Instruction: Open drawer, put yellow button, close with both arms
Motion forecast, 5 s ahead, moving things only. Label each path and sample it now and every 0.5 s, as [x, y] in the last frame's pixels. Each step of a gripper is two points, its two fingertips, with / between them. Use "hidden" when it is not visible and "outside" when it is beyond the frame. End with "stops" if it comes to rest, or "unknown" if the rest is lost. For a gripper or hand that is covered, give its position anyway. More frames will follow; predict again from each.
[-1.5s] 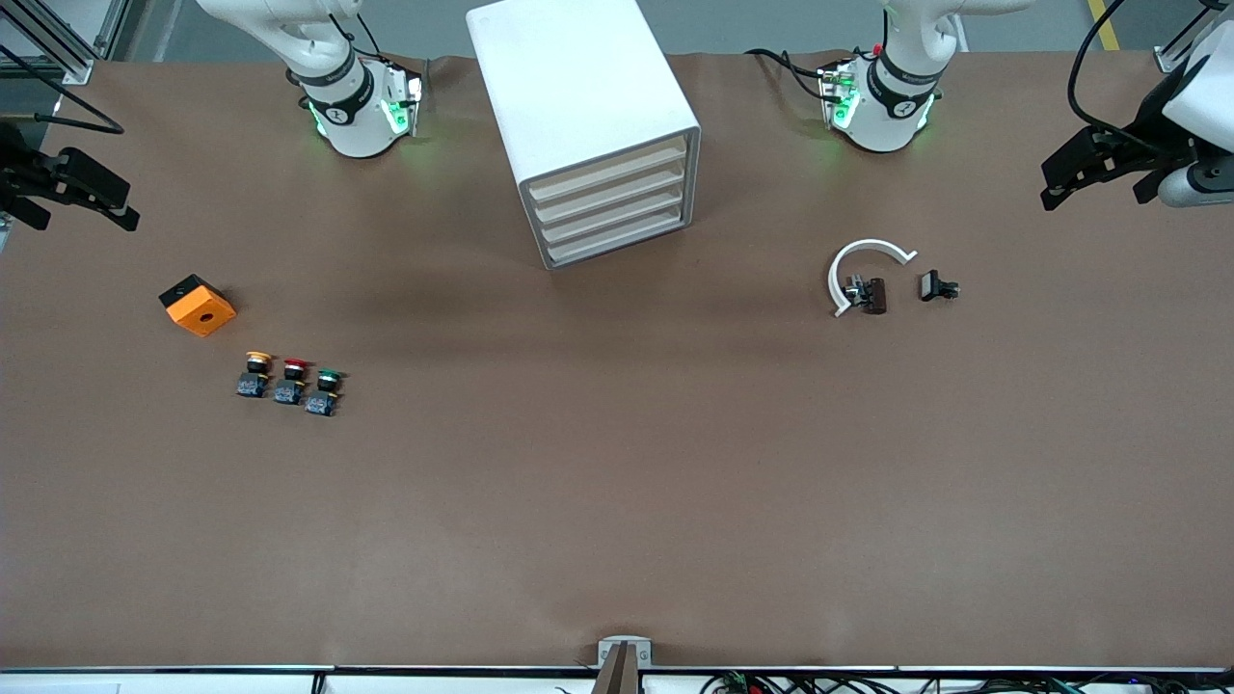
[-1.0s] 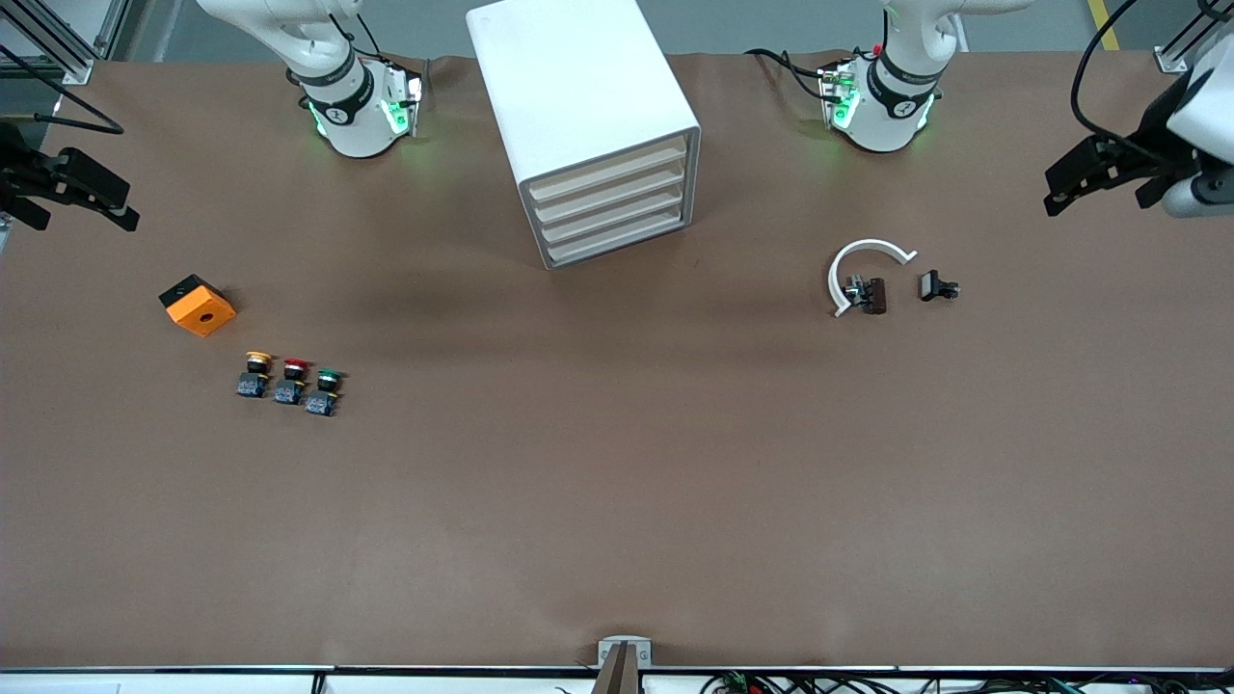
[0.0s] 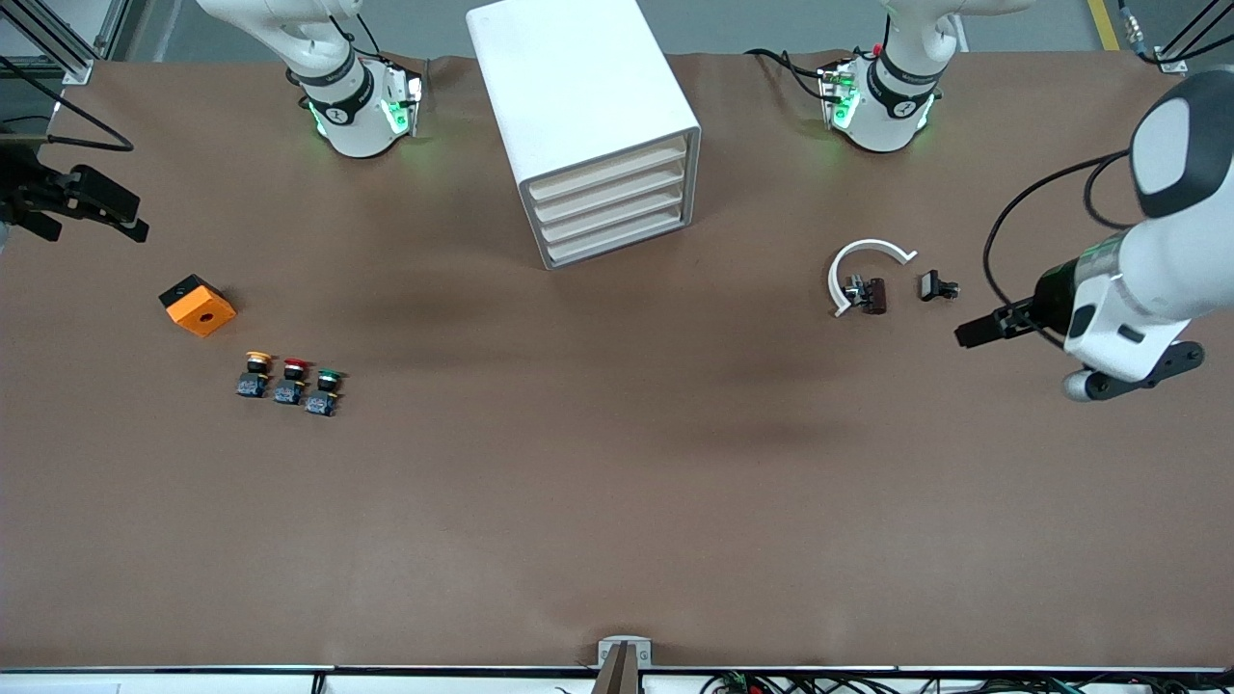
white cabinet drawer: [592, 112] [592, 112] [592, 112] [592, 112] [592, 112] [592, 112] [592, 112] [592, 112] [601, 135] [612, 164] [623, 194]
robot's left gripper: [959, 340]/[1021, 317] [871, 360]/[918, 319] [794, 351]/[822, 297] [726, 294]/[746, 242] [671, 261]/[682, 216] [644, 226]/[643, 188] [635, 190]/[634, 167] [627, 174]/[626, 156] [625, 167]/[625, 161] [637, 201]/[636, 195] [654, 241]/[654, 235]
robot's right gripper: [61, 234]/[142, 235] [87, 246]/[163, 247] [122, 298]/[190, 301] [155, 356]/[216, 360] [186, 387]/[241, 390] [220, 390]/[270, 392] [212, 386]/[262, 388] [214, 383]/[263, 385] [222, 382]/[264, 384] [236, 383]/[261, 384] [240, 382]/[261, 382]

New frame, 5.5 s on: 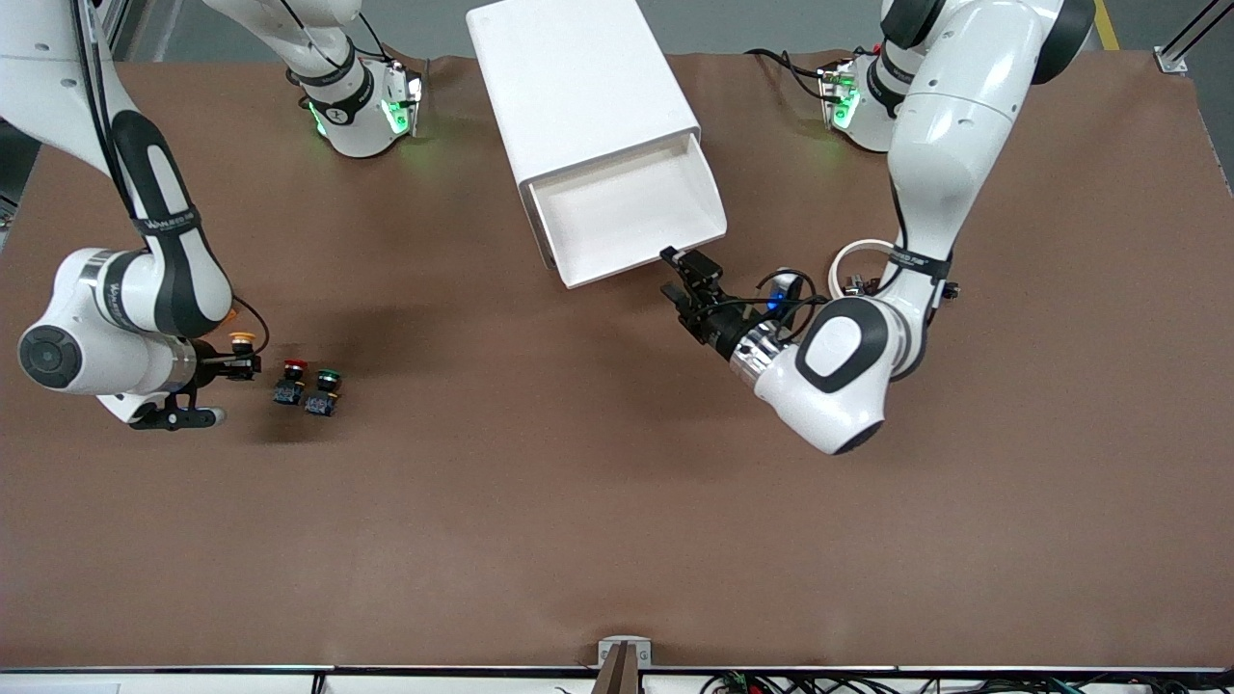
yellow push button: [239, 357] [243, 310] [324, 259] [455, 244] [585, 230] [605, 248] [629, 234] stops
robot's left gripper: [664, 283]/[663, 252] [752, 363]/[766, 304] [864, 409]/[876, 348] [971, 421]/[996, 362] [1052, 389]/[1100, 342] [1080, 347]/[1140, 315] [1075, 298]/[1149, 280] [1076, 278]/[1152, 262] stops
robot's right gripper: [231, 366]/[253, 366] [227, 328]/[253, 329] [293, 244]/[321, 252] [493, 163]/[517, 181] [575, 222]/[587, 245] [595, 237]/[605, 260] [613, 224]/[624, 246] [613, 221]/[628, 249] [612, 202]/[640, 253] [554, 182]/[587, 236] [416, 166]/[472, 208]

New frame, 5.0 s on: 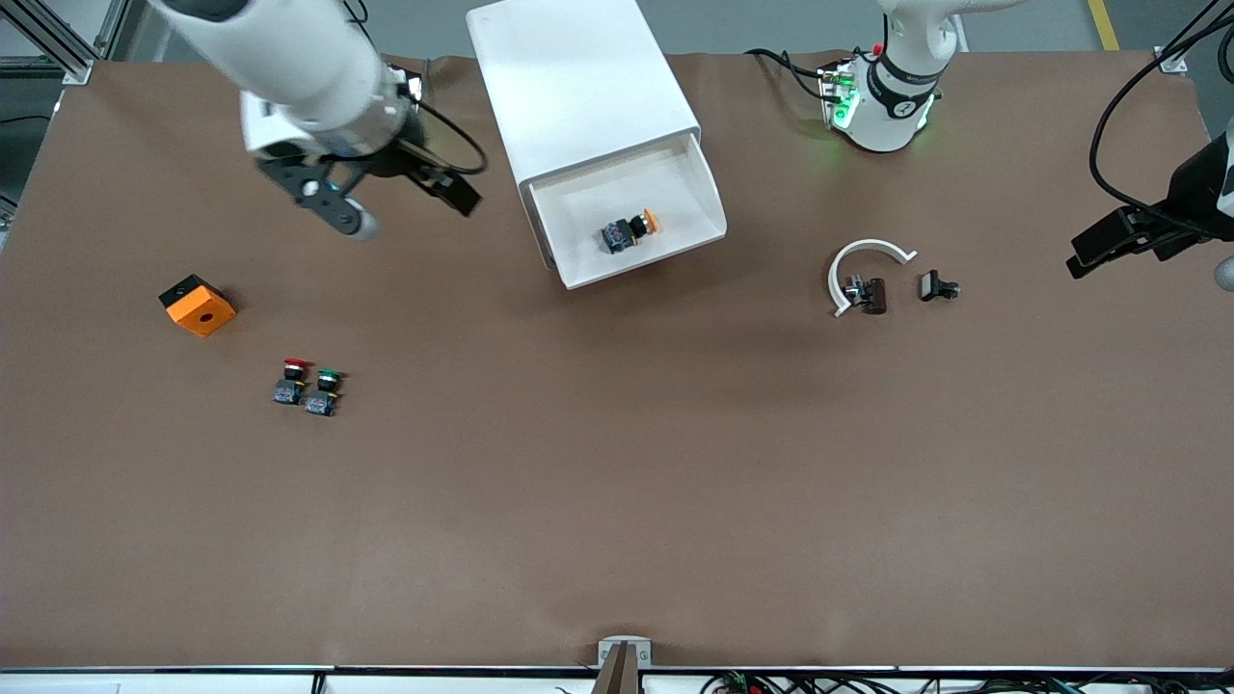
yellow push button: [629, 231] [629, 231] [629, 231] [629, 231] [629, 231] [629, 231] [629, 231] [623, 214] [611, 184] hidden hidden
white cabinet drawer: [627, 204] [627, 204] [627, 204] [627, 204] [627, 204] [627, 204] [627, 204] [620, 186] [608, 155] [600, 134] [595, 120]
robot's left gripper: [1072, 272]/[1150, 256] [1078, 270]/[1157, 254] [1070, 269]/[1151, 255] [991, 304]/[1067, 298] [865, 359]/[930, 352] [757, 336]/[814, 323] [679, 302]/[734, 292] [643, 256]/[698, 252] [625, 215]/[679, 215] [616, 196]/[669, 197] [615, 190]/[667, 190]
robot's right gripper: [412, 166]/[469, 207] [243, 180]/[311, 199] [174, 170]/[248, 183] [120, 196]/[191, 204] [112, 192]/[183, 199] [65, 189]/[139, 199] [61, 189]/[136, 199] [54, 190]/[130, 199] stops

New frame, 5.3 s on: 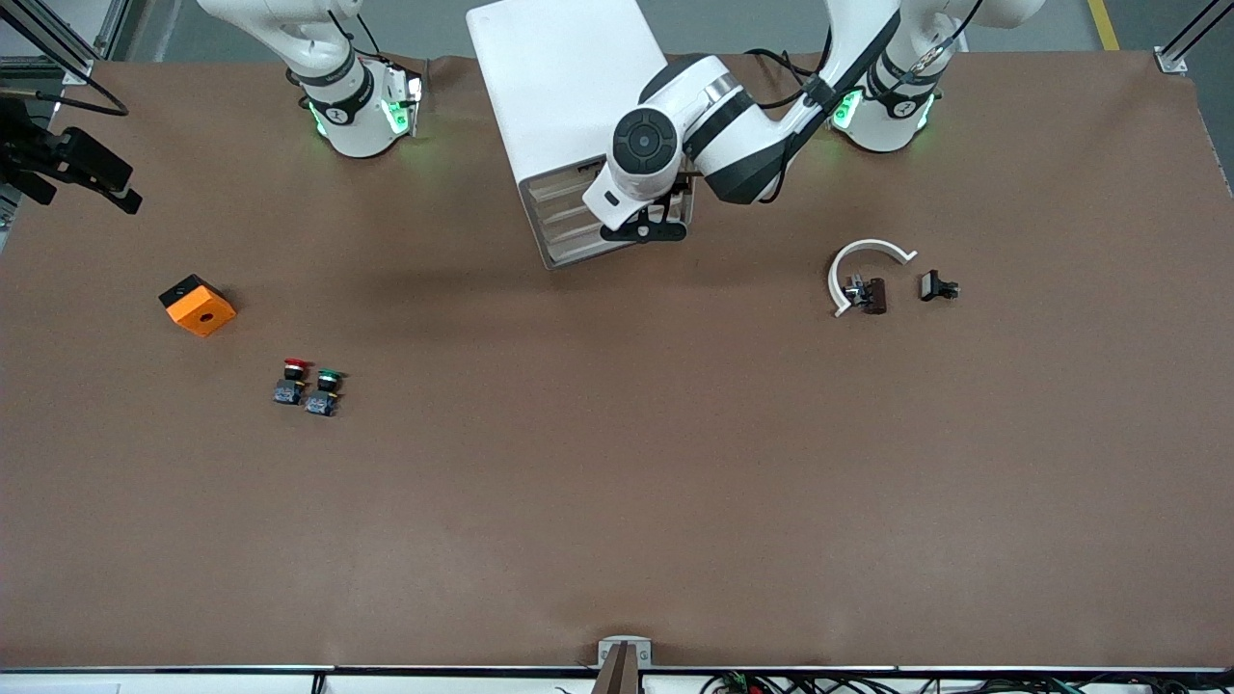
robot's left gripper: [616, 190]/[668, 190] [648, 242]/[703, 234] [794, 352]/[852, 333] [954, 389]/[1017, 369] [1031, 337]/[1116, 326] [1080, 256]/[1171, 249] [1058, 224]/[1146, 220] [1043, 222]/[1127, 219] [1050, 230]/[1132, 225] stops

